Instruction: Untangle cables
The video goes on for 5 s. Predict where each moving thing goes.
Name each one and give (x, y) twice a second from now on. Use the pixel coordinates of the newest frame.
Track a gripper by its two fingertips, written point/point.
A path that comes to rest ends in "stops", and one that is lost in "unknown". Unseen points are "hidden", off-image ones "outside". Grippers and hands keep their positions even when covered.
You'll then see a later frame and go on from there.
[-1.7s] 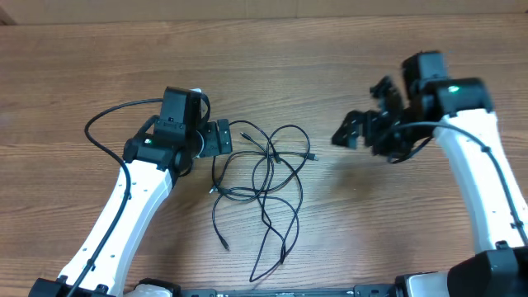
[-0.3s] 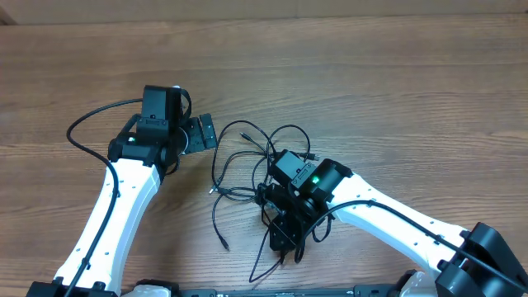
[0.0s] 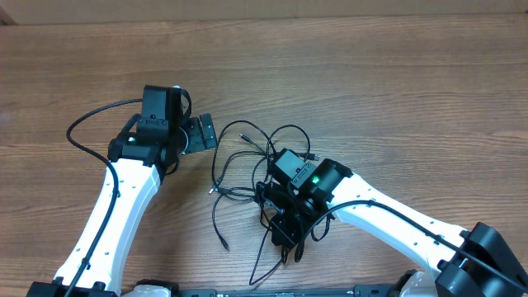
black cable with small plugs: (272, 206) (285, 164) (303, 125) (318, 87) (345, 70) (384, 70) (429, 101) (466, 126) (507, 158) (508, 179) (508, 200)
black USB cable: (261, 181) (270, 158) (291, 136) (309, 117) (325, 108) (348, 106) (348, 124) stops
black cable with silver plugs: (254, 165) (258, 154) (262, 146) (272, 148) (279, 150) stops
robot's right gripper: (276, 242)/(276, 242) (307, 162)/(307, 162) (312, 65)/(312, 65) outside outside outside outside outside outside outside outside

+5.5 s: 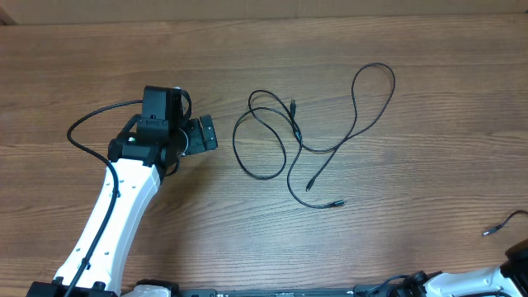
black cable with small plugs: (508, 221) (507, 225) (505, 236) (506, 238) hidden (506, 238) stops
black USB cable: (348, 124) (348, 124) (348, 124) (348, 124) (348, 124) (348, 124) (348, 124) (348, 124) (346, 124) (344, 123) (354, 113)
robot's right gripper: outside outside outside (526, 142)/outside (448, 97)/(475, 122) (398, 79)/(427, 96) (373, 81)/(397, 98) (370, 87)/(393, 105) (364, 86)/(384, 99) (363, 100)/(363, 100) (390, 63)/(390, 63)

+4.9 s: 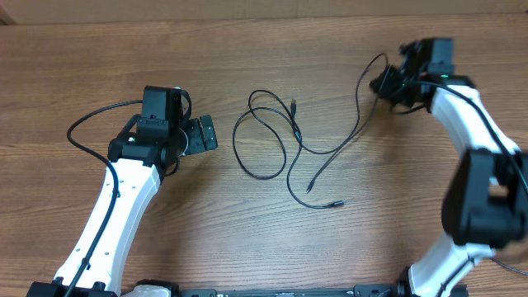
black USB cable: (346, 121) (384, 81) (434, 93) (473, 122) (480, 132) (485, 135) (488, 134) (491, 132) (489, 136) stops
black cable with silver plugs: (281, 148) (282, 148) (310, 140) (347, 141) stops
robot's right gripper: (377, 78)/(377, 78) (449, 25)/(449, 25) outside outside outside outside outside outside outside outside (502, 104)/(526, 132)

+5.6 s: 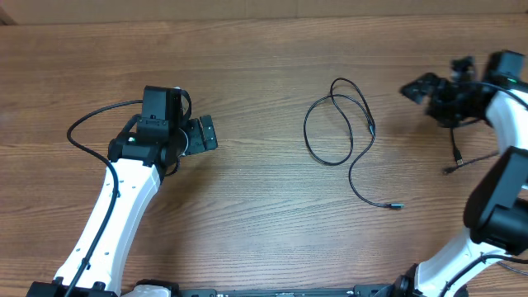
black cable with silver plugs: (347, 141) (347, 141) (347, 141) (347, 141) (347, 141) (347, 143) (348, 150) (368, 119) (422, 64) (467, 70) (481, 105)
robot's right gripper: (399, 91)/(422, 108) (327, 100)/(355, 106) (322, 101)/(353, 115) (319, 96)/(348, 111) (318, 86)/(347, 100) (331, 105)/(334, 107) (333, 109)/(333, 109) (373, 66)/(373, 66) outside outside outside

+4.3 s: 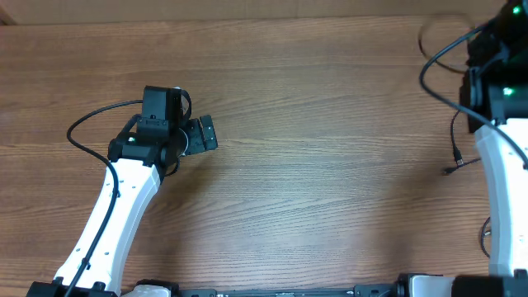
black cable with silver plugs: (462, 50) (476, 101) (488, 85) (474, 82) (457, 76) (452, 68) (448, 59) stops
robot's right gripper: outside outside outside outside (525, 18)/(525, 18) (474, 57)/(479, 59) (442, 58)/(477, 72) (479, 20)/(526, 36) (454, 27)/(511, 37) (451, 35)/(507, 45) (443, 55)/(497, 65)

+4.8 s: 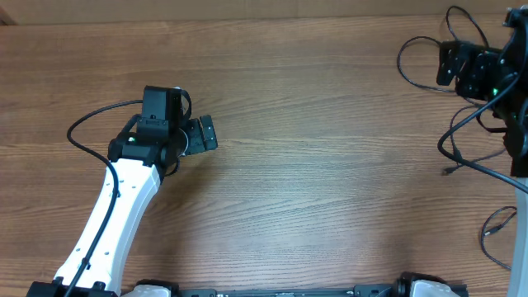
robot's left gripper: (170, 139)/(210, 130) (170, 139)/(210, 130) (170, 139)/(210, 130) (167, 142)/(208, 133) (156, 136)/(199, 130) (151, 126)/(196, 121) (145, 142)/(190, 141) (141, 163)/(184, 160) (128, 177)/(173, 171) (127, 176)/(173, 172) (136, 174)/(181, 173)

